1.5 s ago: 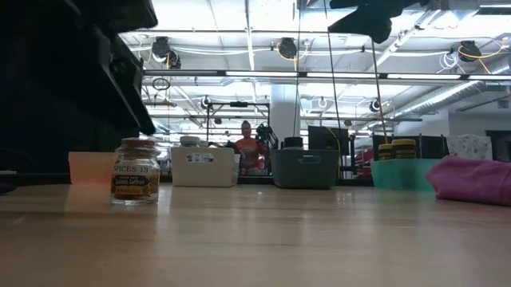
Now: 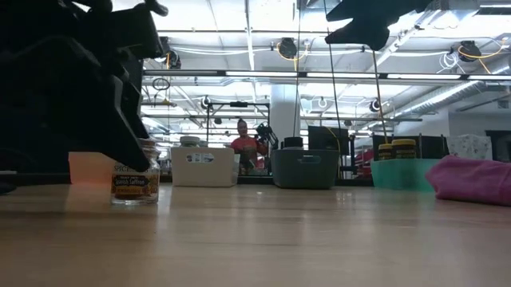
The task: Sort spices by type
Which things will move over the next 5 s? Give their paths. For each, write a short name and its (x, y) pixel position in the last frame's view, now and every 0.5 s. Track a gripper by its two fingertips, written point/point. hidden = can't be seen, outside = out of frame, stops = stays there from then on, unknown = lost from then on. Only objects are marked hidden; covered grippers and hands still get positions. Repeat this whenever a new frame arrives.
glass saffron spice jar: (135, 171) (135, 171) (135, 171) (150, 100) (130, 92) (142, 104) (135, 120) (134, 131) (132, 143) (132, 153) (132, 159)
robot's left gripper: (162, 164)/(154, 173) (166, 168)/(158, 178) (163, 168)/(158, 174) (168, 105)/(171, 104) (132, 92)/(144, 97) (145, 104)/(156, 107) (128, 127)/(140, 128) (129, 132)/(141, 133) (130, 144)/(142, 145) (130, 153)/(143, 155) (131, 158)/(144, 160)
robot's right gripper: (327, 20)/(327, 39) (327, 20)/(327, 39) (327, 21)/(327, 39) (327, 21)/(327, 40) (327, 21)/(327, 40) (326, 25)/(326, 43) (321, 41)/(322, 58) (318, 45)/(319, 61) stops

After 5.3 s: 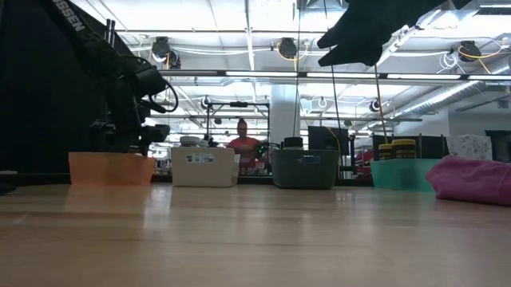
robot's left gripper: (131, 158)/(146, 159) (131, 158)/(146, 159) (131, 158)/(146, 160) (131, 158)/(147, 160) (132, 154)/(149, 157) (129, 145)/(146, 146) (130, 152)/(143, 152) (131, 163)/(144, 164) (133, 163)/(146, 164) (131, 162)/(146, 164) (134, 167)/(148, 168)

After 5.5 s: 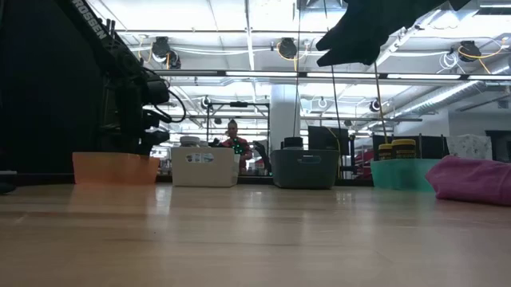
robot's left gripper: (130, 165)/(144, 168) (128, 165)/(141, 168) (127, 163)/(140, 166) (123, 161)/(137, 165) (122, 159)/(137, 163) (128, 162)/(143, 165) (127, 164)/(141, 166) (124, 164)/(138, 166) (120, 165)/(134, 167) (116, 166)/(130, 169) (117, 162)/(131, 165)
robot's right gripper: (317, 48)/(318, 62) (317, 49)/(319, 63) (317, 49)/(319, 63) (318, 49)/(319, 63) (319, 52)/(320, 65) (319, 52)/(321, 66) (321, 55)/(322, 68) (323, 57)/(324, 70) stops

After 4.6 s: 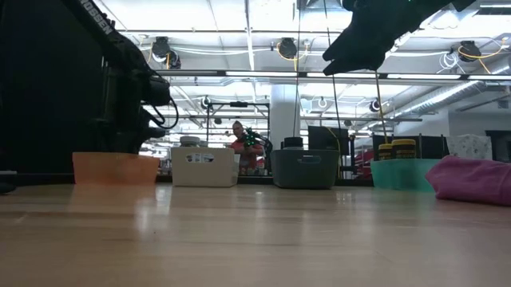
robot's left gripper: (116, 164)/(130, 166) (116, 165)/(130, 169) (120, 168)/(134, 171) (123, 170)/(134, 173) (124, 170)/(138, 173) (125, 170)/(139, 174) (129, 172)/(143, 177) (130, 172)/(140, 175) (124, 170)/(133, 173) (128, 154)/(137, 156) (125, 169)/(135, 171)

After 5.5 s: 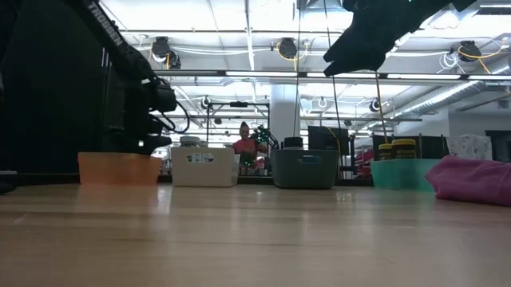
glass saffron spice jar: hidden hidden hidden hidden hidden (185, 8) (200, 0) hidden hidden (262, 3) (262, 8)
robot's left gripper: (126, 168)/(141, 172) (130, 184)/(144, 188) (128, 176)/(140, 180) (130, 163)/(141, 166) (182, 99)/(188, 95) (204, 15)/outside outside outside outside outside (282, 10)/outside
robot's right gripper: (325, 60)/(325, 72) (325, 60)/(325, 72) (324, 60)/(325, 72) (324, 60)/(325, 72) (313, 47)/(314, 60) outside outside outside outside outside outside

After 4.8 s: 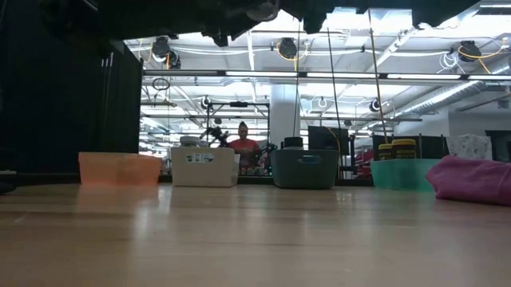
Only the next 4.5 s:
glass saffron spice jar: (263, 6) (262, 10) (266, 14) (286, 54) (303, 64) (311, 69) (312, 69) (312, 68) (314, 71) (315, 73)
robot's left gripper: (282, 7)/outside (281, 13)/outside (280, 52)/(287, 40) (265, 88)/(273, 79) (267, 40)/(279, 19) (290, 55)/(309, 38) (299, 62)/(319, 47) (295, 72)/(319, 55) (309, 83)/(333, 62) (312, 82)/(328, 70)
robot's right gripper: outside outside outside/(256, 2) (273, 45)/(277, 46) (286, 57)/(290, 52) (299, 70)/(303, 62) stops

